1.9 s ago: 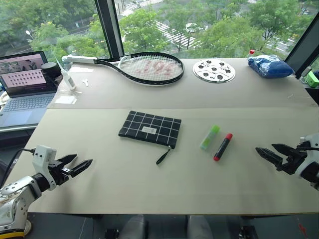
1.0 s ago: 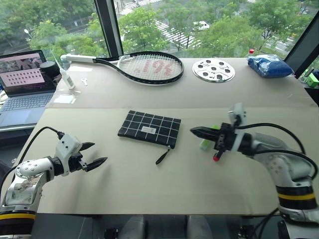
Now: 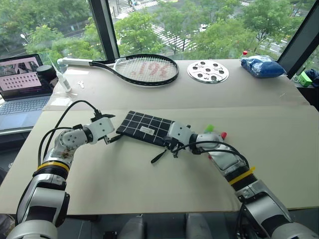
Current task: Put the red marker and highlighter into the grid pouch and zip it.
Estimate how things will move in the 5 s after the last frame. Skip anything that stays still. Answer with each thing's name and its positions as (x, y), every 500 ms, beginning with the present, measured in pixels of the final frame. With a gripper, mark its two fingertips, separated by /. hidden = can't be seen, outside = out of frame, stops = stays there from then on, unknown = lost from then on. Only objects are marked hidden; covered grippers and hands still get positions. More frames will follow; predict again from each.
black grid pouch: (147, 129) (148, 130) (148, 130) (147, 131) (147, 133) (148, 115) (150, 109) (153, 109) (155, 112) (155, 110) (155, 106)
left gripper: (123, 134)/(116, 116) (125, 136)/(119, 117) (128, 137)/(122, 119) (125, 138)/(121, 127) (122, 139)/(120, 136) (124, 129)/(122, 127) (127, 124)/(126, 123) (132, 125)/(131, 124) (135, 127)/(134, 126) (137, 128)/(136, 126) (139, 128)/(138, 126)
right gripper: (163, 141)/(164, 138) (163, 142)/(164, 139) (163, 142)/(164, 139) (170, 123)/(174, 119) (176, 104)/(183, 100) (194, 113)/(206, 103) (179, 125)/(193, 117) (170, 123)/(180, 118) (168, 121)/(171, 119) (159, 118)/(161, 117) (148, 117)/(150, 115)

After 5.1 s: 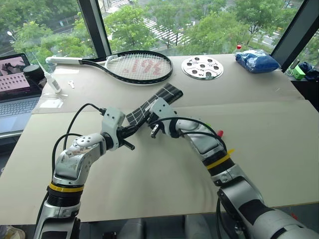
black grid pouch: (155, 105) (162, 108) (165, 118) (168, 118) (170, 117) (170, 117) (171, 117) (170, 115) (170, 114) stops
red and black marker: (220, 146) (220, 146) (220, 146) (220, 146) (220, 146) (220, 147) (218, 139) (206, 115) (194, 120) (195, 121) (190, 121)
left gripper: (139, 128)/(138, 126) (139, 124)/(138, 122) (140, 132)/(139, 130) (144, 132)/(143, 130) (147, 132)/(146, 130) (147, 132)/(146, 130) (147, 130)/(146, 128) (146, 129)/(145, 127) stops
right gripper: (147, 119)/(149, 116) (172, 119)/(179, 110) (212, 123)/(227, 121) (221, 131)/(238, 130) (217, 140)/(232, 140) (217, 145)/(228, 146) (215, 142)/(222, 141) (207, 120)/(212, 116) (198, 123)/(201, 118) (198, 123)/(201, 117) (193, 123)/(195, 118)

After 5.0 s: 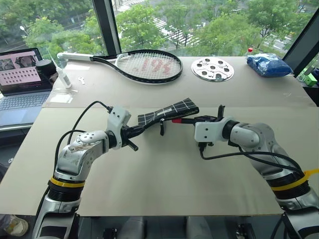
black grid pouch: (168, 112) (167, 111) (167, 114) (166, 111) (167, 114) (167, 113) (170, 116) (170, 119) (169, 115) stops
red and black marker: (190, 121) (201, 118) (196, 127) (200, 116) (196, 121) (198, 115) (191, 117) hidden hidden hidden hidden
left gripper: (145, 129)/(144, 127) (145, 128)/(144, 126) (144, 129)/(143, 127) (144, 129)/(143, 127) (144, 129)/(143, 127) (145, 129)/(144, 127) (150, 133)/(149, 131) (150, 135)/(149, 133) (151, 134)/(150, 132) (148, 131)/(147, 129) (147, 131)/(146, 129)
right gripper: (192, 123)/(194, 118) (204, 119)/(206, 114) (200, 129)/(202, 123) (203, 118)/(205, 113) (200, 123)/(202, 118) (202, 118)/(204, 112) (188, 122)/(189, 116) (181, 124)/(184, 115) (184, 119)/(191, 103) (197, 108)/(212, 89) (198, 134)/(211, 122)

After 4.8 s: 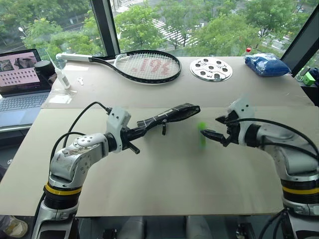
black grid pouch: (169, 116) (169, 117) (169, 117) (170, 116) (172, 117) (172, 119) (166, 114) (166, 113) (171, 115) (175, 118) (175, 119)
green highlighter: (202, 136) (202, 136) (211, 132) (216, 113) (208, 119) (197, 121) (184, 116) hidden hidden (190, 120) (189, 121)
left gripper: (147, 130)/(146, 128) (148, 132)/(147, 130) (148, 132)/(147, 130) (150, 131)/(149, 129) (151, 132)/(150, 130) (153, 133)/(152, 131) (153, 134)/(152, 132) (153, 134)/(152, 132) (153, 131)/(152, 129) stops
right gripper: (200, 131)/(215, 119) (195, 137)/(206, 126) (208, 134)/(216, 131) (214, 119)/(219, 109) (207, 124)/(210, 114) (201, 125)/(203, 115) (182, 121)/(183, 112) (181, 116)/(178, 97) (185, 113)/(189, 91) (193, 109)/(201, 93) (201, 112)/(206, 103)

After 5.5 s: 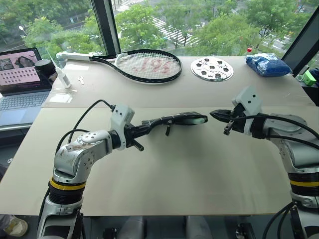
black grid pouch: (175, 119) (175, 120) (174, 120) (174, 119) (174, 120) (174, 120) (174, 119) (174, 119) (175, 119) (177, 120) (182, 127)
left gripper: (152, 128)/(151, 126) (152, 128)/(151, 126) (152, 128)/(151, 126) (151, 128)/(150, 126) (151, 128)/(150, 126) (151, 128)/(150, 126) (152, 128)/(151, 127) (153, 129)/(152, 127) (153, 129)/(152, 127) (154, 128)/(153, 126) (158, 132)/(157, 130)
right gripper: (209, 114)/(211, 113) (202, 120)/(203, 118) (180, 127)/(181, 124) (170, 130)/(172, 127) (162, 138)/(169, 131) (157, 141)/(166, 131) (160, 138)/(167, 128) (169, 134)/(175, 128) (179, 131)/(182, 127) (200, 132)/(205, 127) (225, 136)/(234, 127)

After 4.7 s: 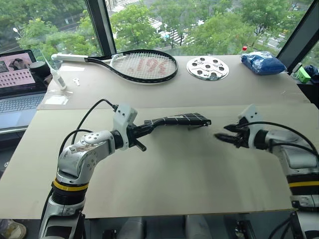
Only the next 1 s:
black grid pouch: (178, 121) (185, 131) (184, 135)
left gripper: (154, 128)/(153, 126) (160, 134)/(159, 132) (169, 152)/(159, 136)
right gripper: (214, 135)/(223, 127) (232, 137)/(242, 127) (231, 140)/(241, 129)

